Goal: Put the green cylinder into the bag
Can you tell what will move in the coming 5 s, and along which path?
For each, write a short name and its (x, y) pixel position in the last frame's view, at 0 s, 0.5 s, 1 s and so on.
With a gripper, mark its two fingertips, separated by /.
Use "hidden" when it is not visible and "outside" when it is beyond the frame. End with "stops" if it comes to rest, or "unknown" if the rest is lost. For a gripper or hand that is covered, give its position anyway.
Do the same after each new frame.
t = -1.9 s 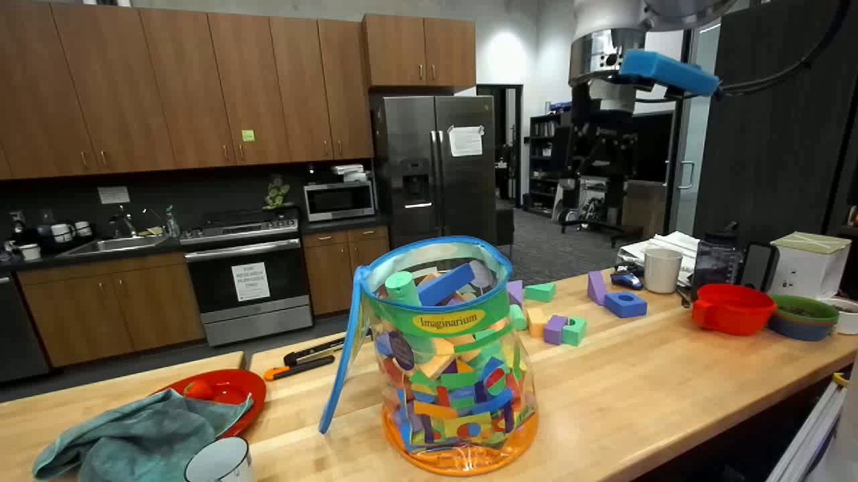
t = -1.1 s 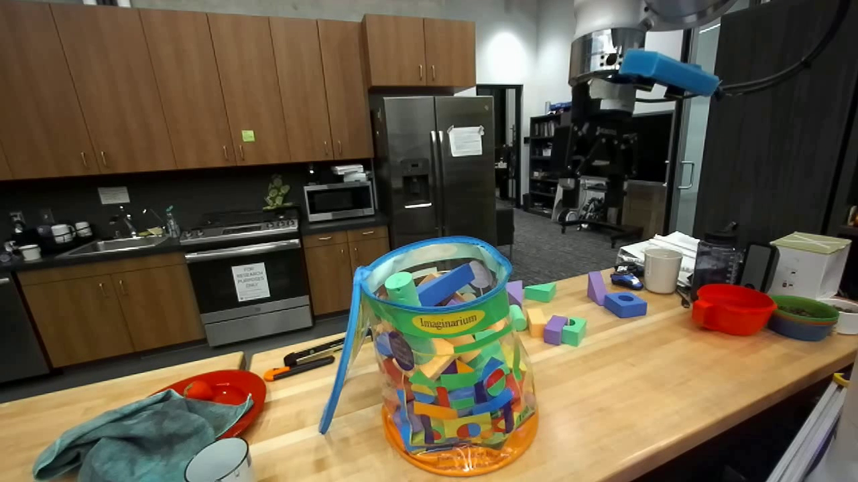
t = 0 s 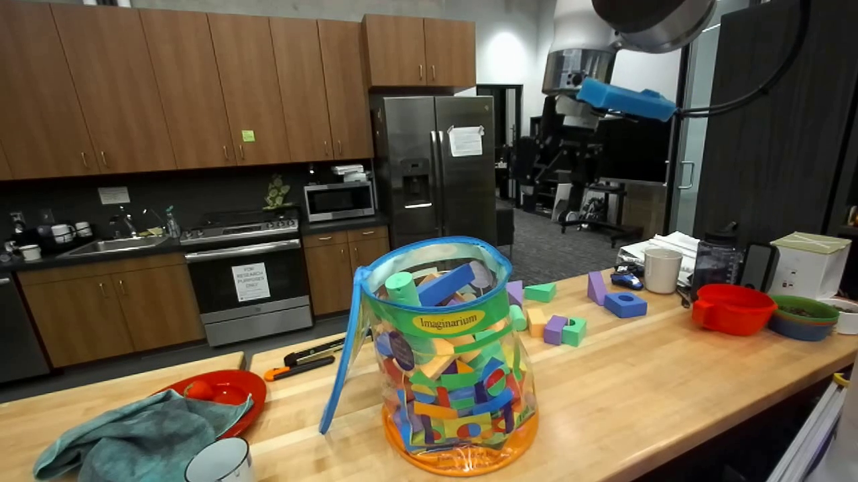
black robot gripper: (528, 205)/(574, 214) (518, 213)/(564, 220) (508, 222)/(556, 228) (499, 228)/(546, 232) (493, 228)/(538, 230) (495, 223)/(538, 223) (497, 221)/(539, 220) (496, 243)/(538, 241) (497, 266)/(538, 264) (497, 267)/(538, 266) (500, 278)/(539, 276)

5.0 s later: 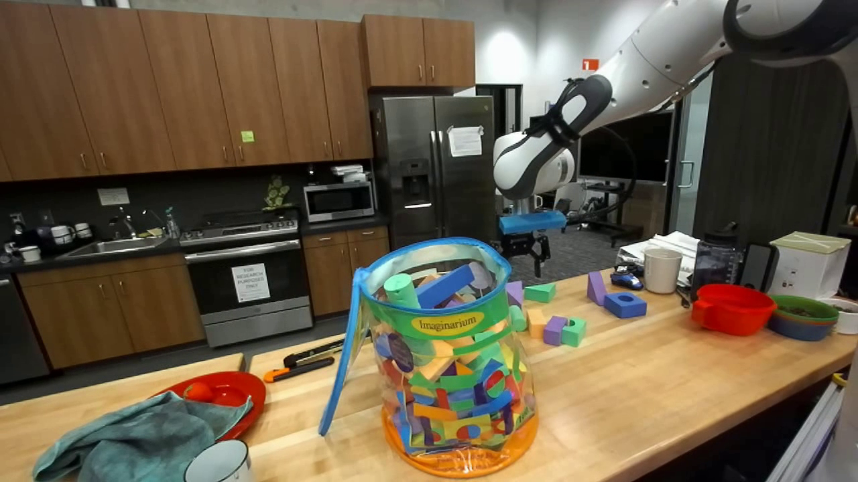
black robot gripper: (500, 278)/(539, 276) (501, 296)/(538, 293) (505, 302)/(532, 300) (505, 304)/(526, 302) (502, 309)/(521, 306) (499, 314)/(517, 311) (494, 316)/(514, 314) (491, 318)/(516, 315) (487, 319)/(521, 317) stops

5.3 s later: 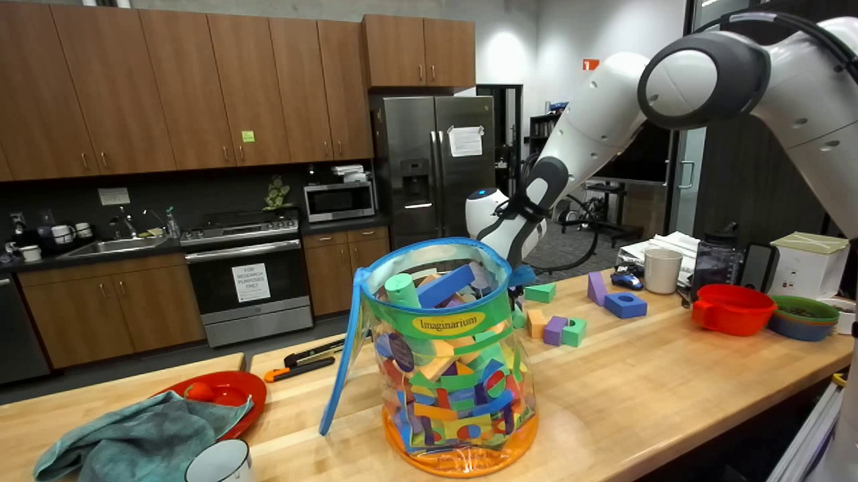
green cylinder block: (513, 315) (513, 315) (513, 315) (513, 315) (513, 315) (513, 315) (513, 315) (516, 310) (515, 309) (511, 309) (494, 304)
purple triangular block: (509, 295) (509, 295) (509, 295) (509, 295) (510, 294) (510, 294) (511, 293) (517, 288) (521, 290) (525, 294) (528, 296)
black robot gripper: (483, 319)/(521, 316) (482, 319)/(521, 316) (481, 319)/(520, 316) (481, 318)/(519, 314) (480, 317)/(519, 313) (483, 317)/(520, 313) (486, 317)/(521, 313) (497, 314)/(525, 310) (503, 313)/(528, 309) (501, 312)/(526, 309) (484, 309)/(506, 307)

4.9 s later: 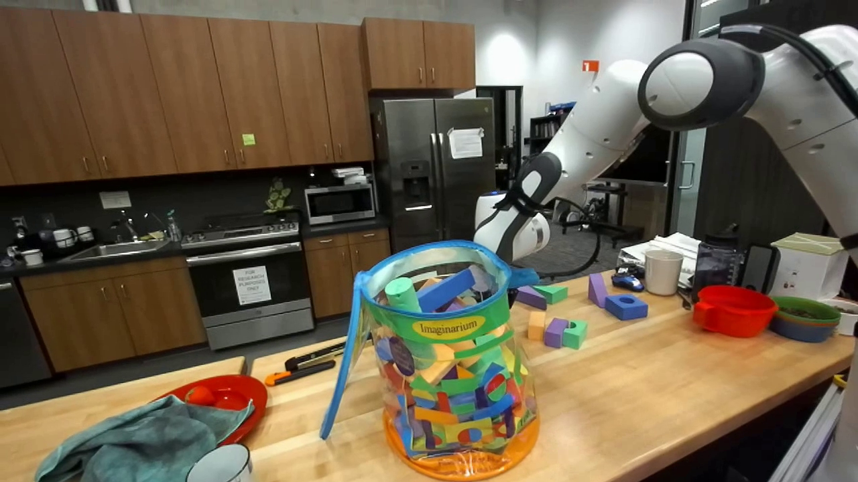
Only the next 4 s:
green cylinder block: (495, 307) (491, 298) (484, 273) (477, 247) (468, 224) (455, 232) (462, 277) (471, 296) (471, 298)
black robot gripper: (485, 312)/(507, 309) (480, 302)/(503, 300) (473, 276)/(496, 275) (465, 249)/(489, 248) (456, 225)/(480, 225) (444, 227)/(468, 227) (443, 237)/(477, 237) (442, 230)/(482, 234) (457, 225)/(498, 230)

